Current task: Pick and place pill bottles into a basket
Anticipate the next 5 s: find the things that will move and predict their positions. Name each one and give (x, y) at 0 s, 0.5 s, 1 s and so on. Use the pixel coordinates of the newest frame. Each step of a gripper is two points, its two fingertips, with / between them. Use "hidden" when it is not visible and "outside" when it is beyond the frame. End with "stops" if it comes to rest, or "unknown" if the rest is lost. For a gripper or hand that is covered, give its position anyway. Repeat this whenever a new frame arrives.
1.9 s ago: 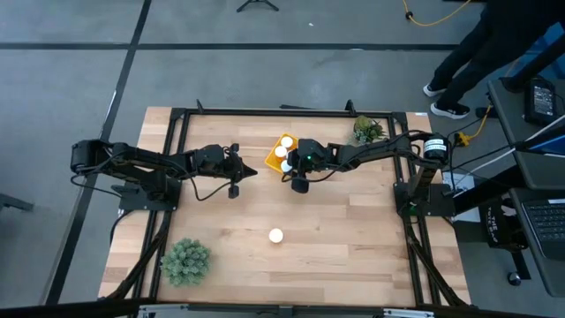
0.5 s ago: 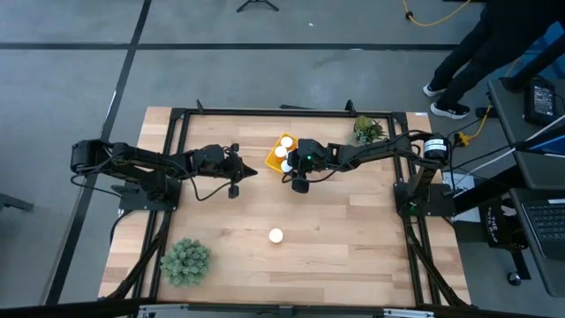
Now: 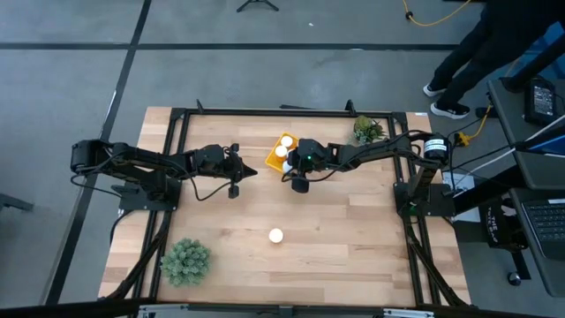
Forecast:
robot's left gripper: (257, 173)/(257, 173) (257, 173)/(257, 173) (257, 173)/(257, 173) (257, 173)/(257, 174) (257, 173)/(257, 173) (257, 172)/(257, 181) (258, 168)/(257, 184) (261, 176)/(260, 192) (260, 198)/(259, 215) (254, 220)/(250, 237) (255, 223)/(250, 240)
robot's right gripper: (285, 175)/(287, 161) (287, 172)/(289, 156) (287, 166)/(290, 149) (297, 177)/(298, 169) (309, 185)/(310, 183) (314, 188)/(314, 187) (314, 189)/(314, 187) (314, 189)/(314, 187) (314, 189)/(315, 187) (315, 190)/(315, 188) (315, 194)/(315, 192)

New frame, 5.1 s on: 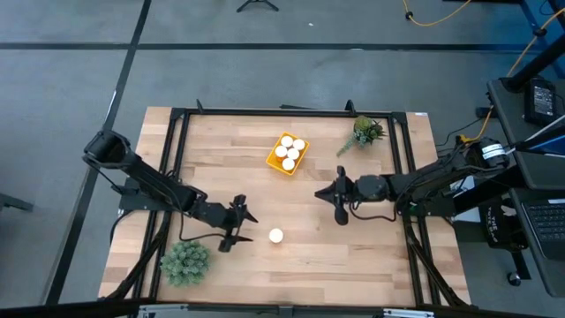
robot's left gripper: (257, 222)/(253, 240) (269, 229)/(266, 246) (276, 227)/(274, 244) (276, 225)/(275, 243) (277, 226)/(275, 243) (280, 224)/(279, 242) (280, 226)/(278, 242) stops

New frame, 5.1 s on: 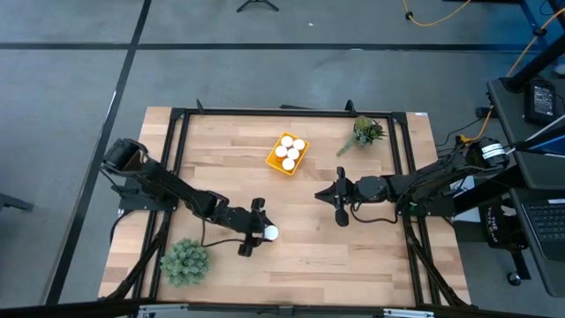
pill bottle with white cap: (271, 233) (272, 209) (273, 184) (274, 158) (273, 155) (275, 155) (275, 157) (277, 159) stops
robot's left gripper: (275, 227)/(272, 240) (271, 207)/(269, 220) (275, 179)/(274, 191) (274, 150)/(275, 161) (275, 152)/(277, 163) (277, 152)/(279, 163) (276, 152)/(278, 162) (277, 154)/(279, 164) stops

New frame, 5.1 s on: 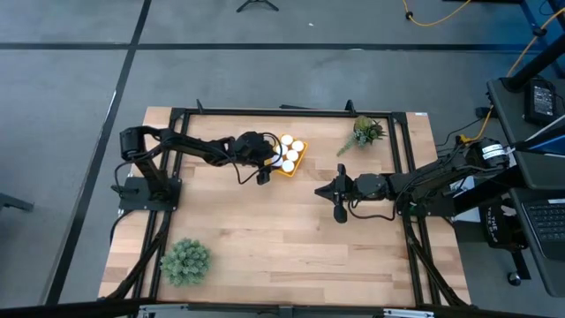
robot's left gripper: (277, 156)/(280, 167) (275, 153)/(277, 166) (269, 154)/(269, 166) (263, 167)/(262, 171) (252, 170)/(252, 170) (233, 166)/(233, 166) (226, 163)/(226, 163) stops
robot's right gripper: (315, 194)/(315, 192) (315, 194)/(315, 192) (314, 193)/(314, 191) (309, 191)/(309, 191) (320, 190)/(320, 189) (333, 181)/(333, 181) (344, 182)/(344, 182) (353, 184)/(353, 183) (356, 186)/(356, 185) (354, 190)/(354, 190) (354, 194)/(354, 194)

